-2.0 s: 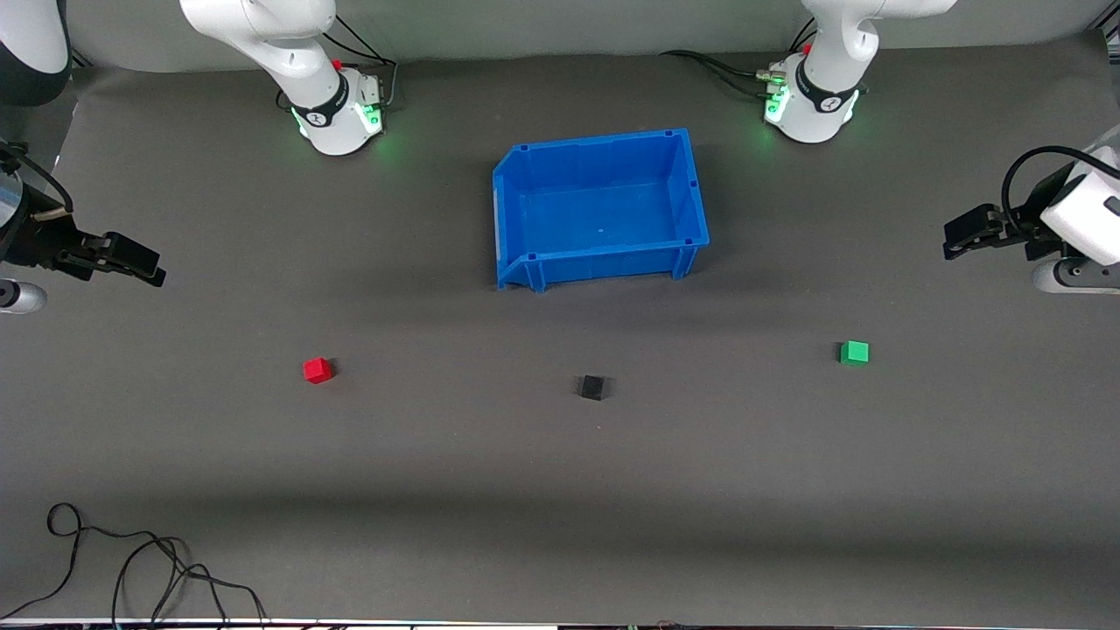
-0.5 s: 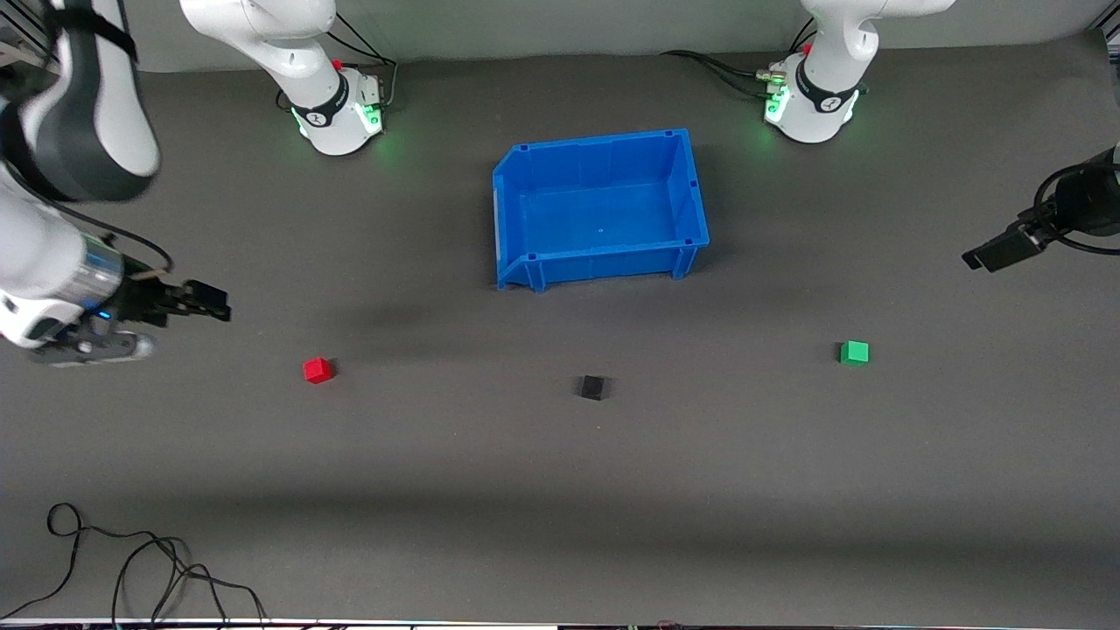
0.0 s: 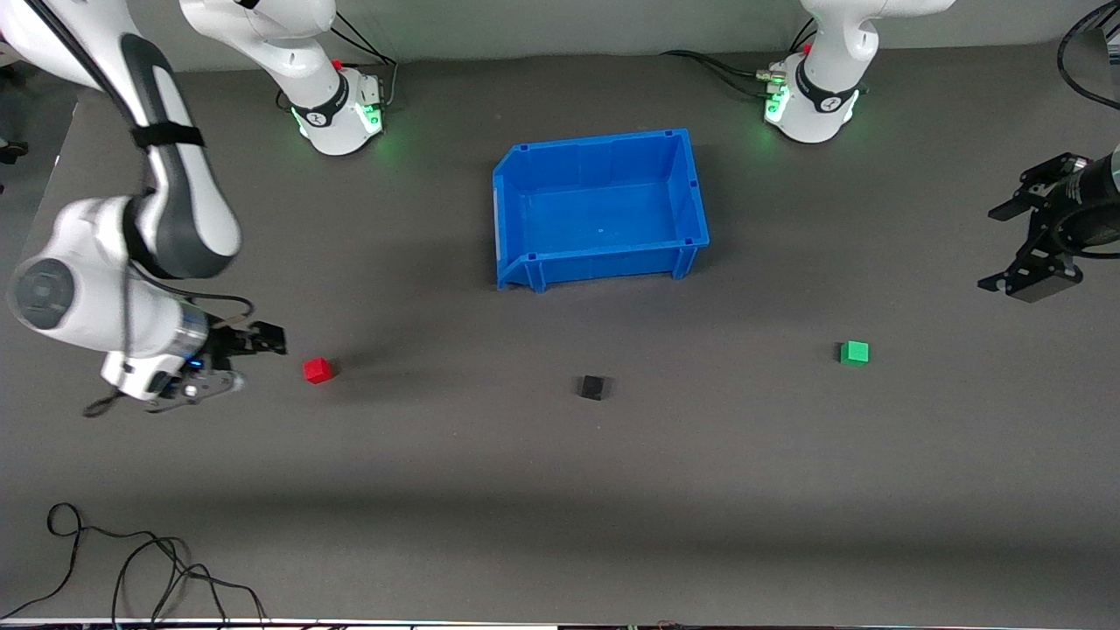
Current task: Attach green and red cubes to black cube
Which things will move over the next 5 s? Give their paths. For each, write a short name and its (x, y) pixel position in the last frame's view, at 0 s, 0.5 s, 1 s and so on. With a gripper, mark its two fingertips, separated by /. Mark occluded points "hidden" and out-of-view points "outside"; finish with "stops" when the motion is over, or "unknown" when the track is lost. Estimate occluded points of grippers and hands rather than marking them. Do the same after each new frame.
red cube: (317, 371) (317, 371) (320, 371) (320, 371) (320, 371) (325, 370) (343, 368) (381, 366) (410, 381) (454, 388) (497, 384)
green cube: (854, 352) (854, 352) (854, 352) (854, 352) (854, 352) (854, 352) (854, 352) (856, 362) (846, 389) (744, 394) (663, 394)
robot's left gripper: (984, 284)/(995, 220) (986, 325)/(970, 262) (932, 356)/(919, 302) (895, 382)/(892, 333) (877, 390)/(875, 345) (866, 383)/(865, 339) (862, 376)/(861, 340) (863, 373)/(862, 355) (857, 402)/(854, 382) (749, 404)/(746, 384) (666, 406)/(665, 387)
robot's right gripper: (230, 366)/(281, 350) (281, 388)/(327, 372) (298, 392)/(337, 378) (303, 389)/(334, 378) (309, 387)/(328, 381) (311, 386)/(329, 384) (328, 378)/(343, 385) (371, 367)/(381, 383) (399, 375)/(402, 396) (444, 380)/(443, 401) (490, 373)/(488, 393)

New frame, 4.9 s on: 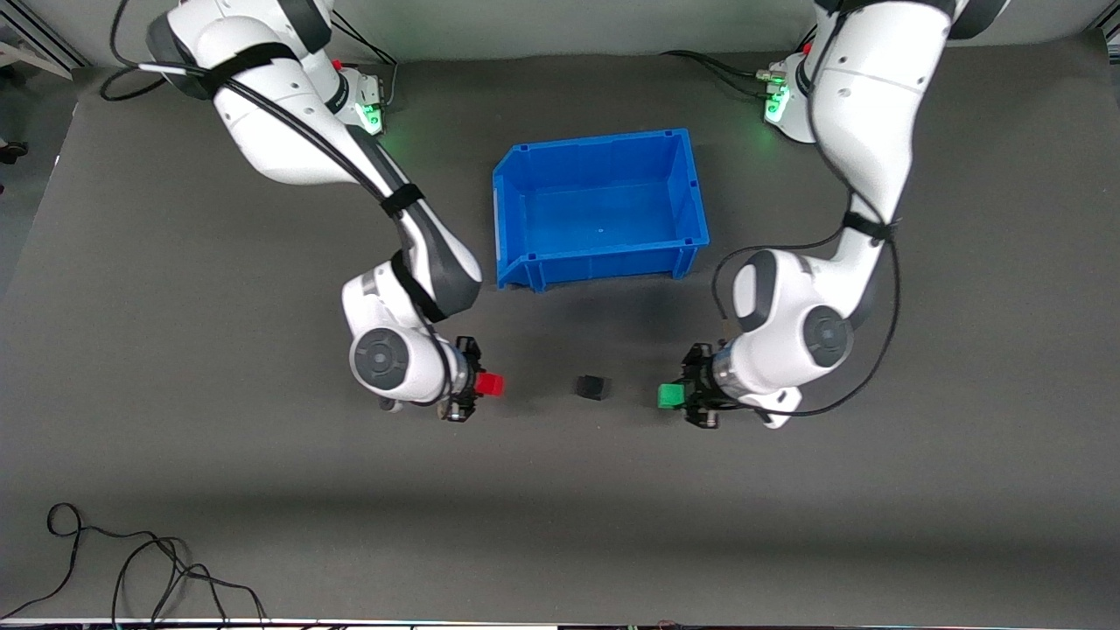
red cube: (490, 385) (534, 378) (548, 382) (561, 386) stops
green cube: (670, 396) (630, 385) (618, 387) (606, 390) stops
robot's left gripper: (676, 407)/(674, 388) (634, 397)/(633, 378) (621, 400)/(620, 382) (611, 399)/(609, 381) (609, 407)/(605, 375) (656, 438)/(647, 391) (713, 452)/(706, 403) (760, 450)/(760, 399) (850, 415)/(869, 364) (916, 386)/(943, 339) (928, 377)/(958, 330)
robot's right gripper: (482, 373)/(480, 393) (526, 366)/(522, 386) (548, 368)/(543, 386) (556, 373)/(551, 392) (556, 375)/(551, 393) (557, 376)/(552, 395) (556, 375)/(549, 400) (560, 368)/(548, 413) (558, 367)/(548, 413) (559, 368)/(555, 405) (556, 379)/(556, 398)

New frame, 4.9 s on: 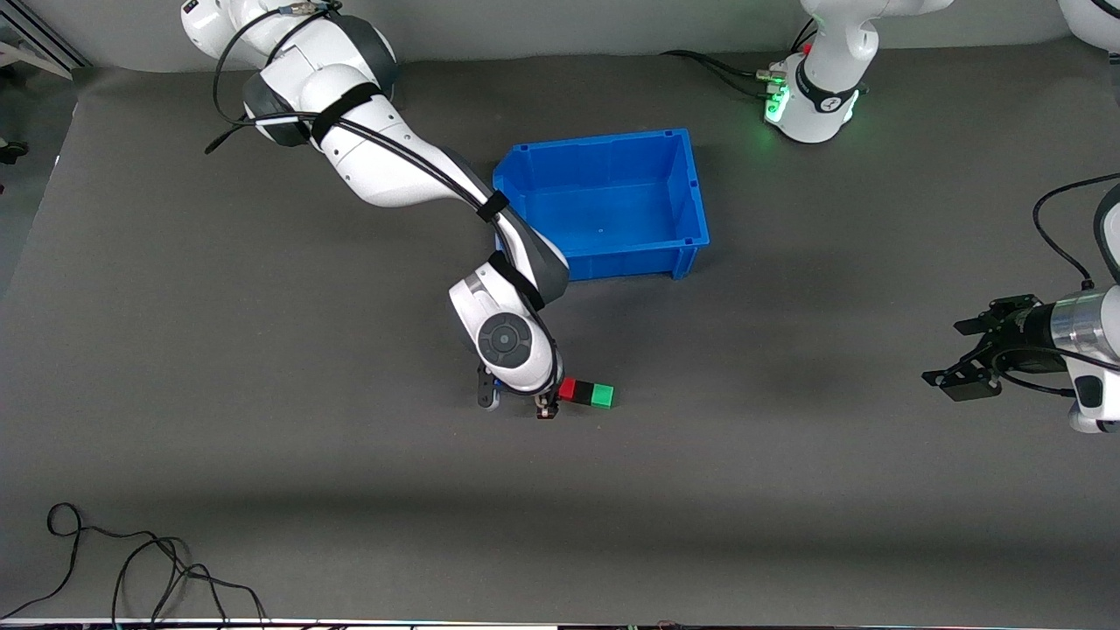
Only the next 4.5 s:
robot's left gripper: (927, 378)/(957, 331) (938, 375)/(968, 329) (963, 349)/(1014, 318) (975, 281)/(1045, 270) (935, 249)/(1011, 251) (941, 246)/(1017, 249) stops
robot's right gripper: (557, 378)/(556, 397) (558, 374)/(561, 407) (556, 360)/(570, 408) (429, 329)/(457, 382) (241, 268)/(289, 309) (90, 256)/(150, 274) (82, 294)/(145, 303) (97, 286)/(162, 292) (83, 278)/(150, 281) (103, 281)/(170, 282)

